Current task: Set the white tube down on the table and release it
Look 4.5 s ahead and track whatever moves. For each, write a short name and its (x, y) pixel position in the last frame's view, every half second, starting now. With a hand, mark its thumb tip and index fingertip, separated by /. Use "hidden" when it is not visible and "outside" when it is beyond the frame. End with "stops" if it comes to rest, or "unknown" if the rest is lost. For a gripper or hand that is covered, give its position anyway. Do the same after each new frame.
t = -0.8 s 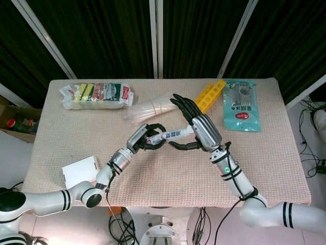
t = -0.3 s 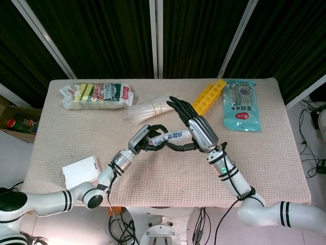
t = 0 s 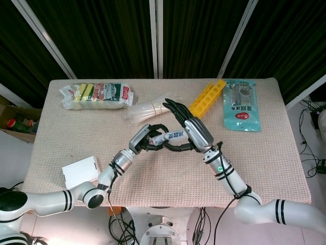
white toothpaste tube: (172, 136) (171, 135) (172, 135) (173, 135) (173, 136) (170, 135) (164, 134) (154, 138) (159, 149) (161, 147)
left robot hand: (167, 142)/(168, 132) (166, 141)/(167, 131) (167, 141)/(168, 131) (168, 141)/(169, 131) (169, 141)/(169, 132) (168, 140)/(169, 130) (165, 137)/(165, 127) (154, 140)/(154, 131) (147, 138)/(148, 116) (120, 141)/(117, 113)
right robot hand: (163, 144)/(163, 104) (163, 141)/(162, 103) (169, 139)/(169, 102) (173, 138)/(173, 102) (174, 138)/(173, 103) (171, 139)/(171, 104) (174, 138)/(173, 101) (211, 128)/(213, 91) (220, 126)/(222, 90) (231, 136)/(244, 103)

